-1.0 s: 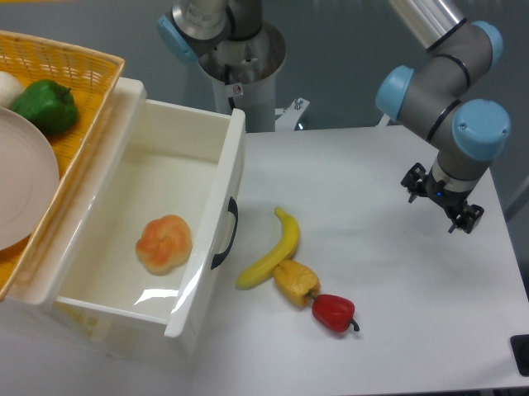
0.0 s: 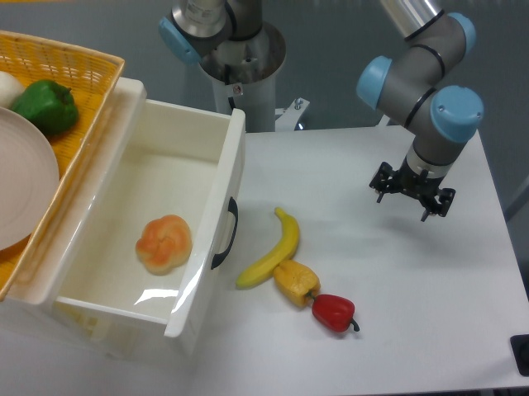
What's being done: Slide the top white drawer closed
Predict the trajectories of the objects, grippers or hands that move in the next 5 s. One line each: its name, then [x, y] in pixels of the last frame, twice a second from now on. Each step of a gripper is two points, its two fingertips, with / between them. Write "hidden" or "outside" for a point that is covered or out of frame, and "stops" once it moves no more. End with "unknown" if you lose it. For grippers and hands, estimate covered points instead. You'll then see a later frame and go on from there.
white drawer with black handle: [151, 219] [151, 219] [151, 219] [151, 219] [151, 219] [151, 219] [150, 219] [150, 219] [142, 218] [128, 217] [114, 215]
orange bread roll: [164, 243] [164, 243] [164, 243] [164, 243] [164, 243] [164, 243] [163, 243] [163, 243] [155, 242] [142, 241] [129, 238]
gripper: [421, 214]/[380, 199] [416, 220]/[372, 215] [380, 244]/[349, 245] [327, 264]/[327, 264] [284, 261]/[284, 261] [263, 244]/[263, 244] [250, 239]/[250, 239] [238, 235]/[238, 235] [230, 231]/[230, 231] [217, 229]/[217, 229] [204, 228]/[204, 228]

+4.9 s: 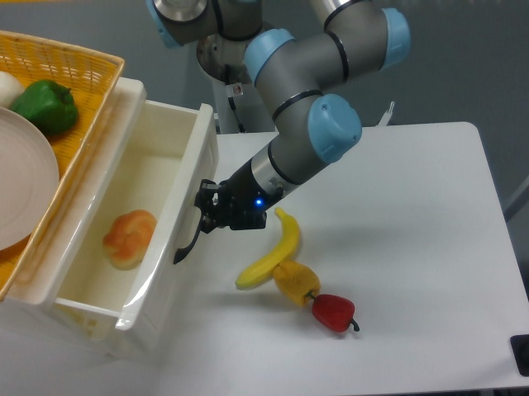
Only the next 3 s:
white drawer with black handle: [116, 215] [99, 213] [82, 210] [71, 207] [64, 206] stops
orange bread roll: [131, 238] [113, 236] [97, 232] [88, 230] hidden hidden hidden
gripper: [205, 228]/[205, 228] [188, 225]/[188, 225] [170, 223]/[170, 223] [156, 221]/[156, 221] [148, 219]/[148, 219] [189, 223]/[183, 221] [290, 213]/[265, 207]

